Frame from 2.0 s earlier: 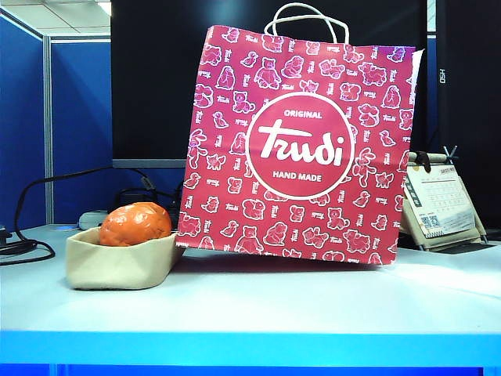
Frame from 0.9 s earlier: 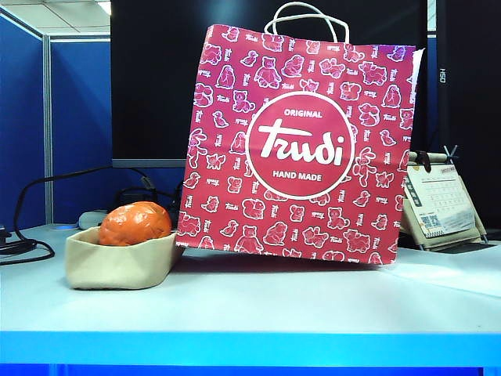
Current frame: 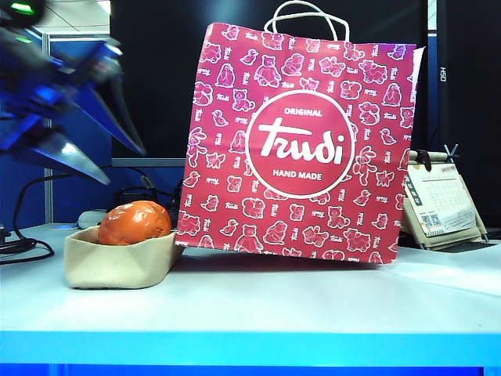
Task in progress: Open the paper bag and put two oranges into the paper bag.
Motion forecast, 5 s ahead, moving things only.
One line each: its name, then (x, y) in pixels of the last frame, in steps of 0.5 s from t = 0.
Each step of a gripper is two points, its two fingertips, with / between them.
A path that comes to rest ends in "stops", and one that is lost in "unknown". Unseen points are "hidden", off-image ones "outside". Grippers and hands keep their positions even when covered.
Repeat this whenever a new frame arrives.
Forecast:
large orange: (135, 227) (135, 227) (141, 227) (149, 227) (153, 227) (154, 227) (158, 135) (168, 25) hidden (194, 0) hidden
pink Trudi paper bag: (299, 146) (299, 146) (301, 146) (303, 146) (307, 147) (309, 147) (306, 146) (306, 146) (306, 146) (305, 146) (294, 142)
left gripper: (108, 183)/(144, 154) (88, 207)/(143, 185) (104, 230)/(158, 209) (119, 236)/(171, 218) (125, 237)/(175, 221) (128, 237)/(176, 222) (130, 136)/(175, 121) (139, 24)/(179, 17) outside outside outside
right gripper: outside outside outside outside outside outside outside outside (383, 15)/(386, 0) (343, 36)/(333, 2) (315, 17)/(304, 2)

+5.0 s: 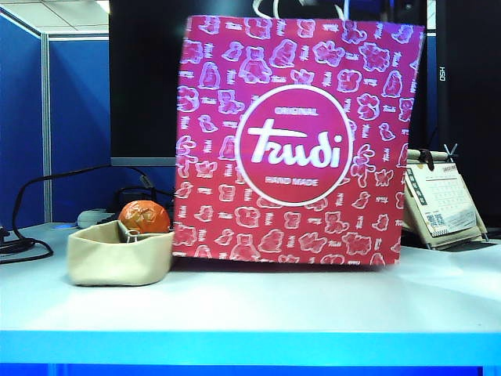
pink Trudi paper bag: (294, 142) (310, 146) (317, 139) (332, 135) (358, 118) (356, 98) (381, 98) (338, 136) (332, 138) stops
left gripper: outside outside (241, 15)/(270, 0) (241, 21)/(270, 1) (258, 35)/(290, 8) outside (270, 38)/(305, 0) outside outside outside (145, 23)/(190, 0)
right gripper: (315, 17)/(304, 2) outside outside outside outside outside outside outside (285, 5)/(282, 0) (282, 24)/(280, 19) (279, 17)/(276, 9)

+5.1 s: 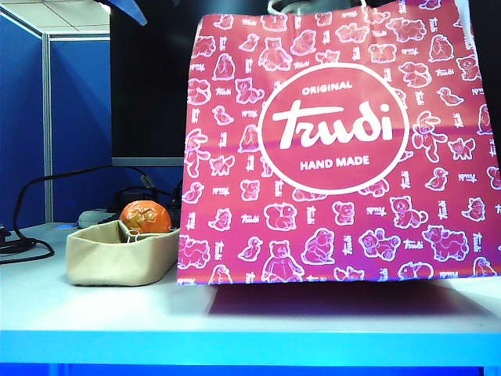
orange with brown blemishes: (145, 222) (145, 222) (145, 222) (145, 222) (145, 222) (147, 222) (154, 221) (157, 219) (156, 169) (148, 19) hidden
pink Trudi paper bag: (334, 141) (327, 146) (322, 157) stops
left gripper: (145, 23)/(190, 0) (147, 22)/(193, 0) (140, 38)/(187, 16) (120, 96)/(169, 77) (117, 185)/(164, 179) (122, 218)/(170, 210) (133, 228)/(179, 217) (138, 228)/(180, 218) (137, 178)/(178, 169) (125, 22)/(172, 16) outside
right gripper: (279, 16)/(276, 8) (277, 33)/(278, 27) outside outside outside outside outside outside outside outside outside

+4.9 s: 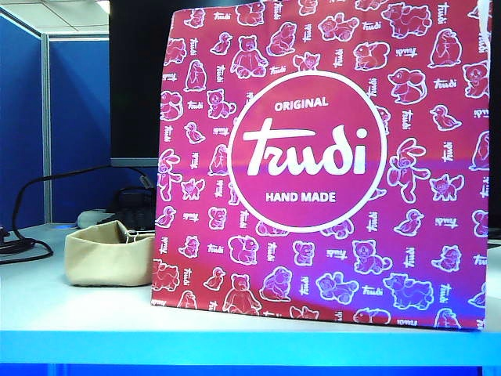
pink Trudi paper bag: (322, 157) (322, 157) (322, 157) (324, 147) (337, 106) (327, 102) (324, 97) (315, 101) (321, 114) (319, 115) (312, 150)

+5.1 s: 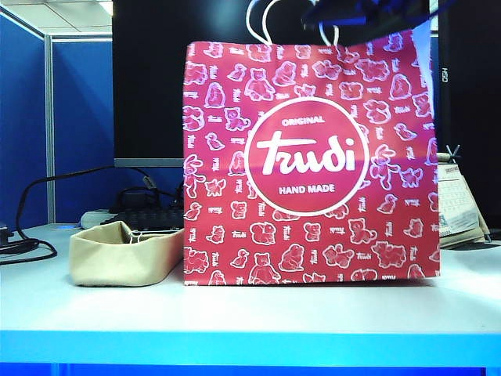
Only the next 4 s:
right gripper: (321, 53)/(303, 21) (304, 39)/(288, 23) outside outside outside outside outside outside outside

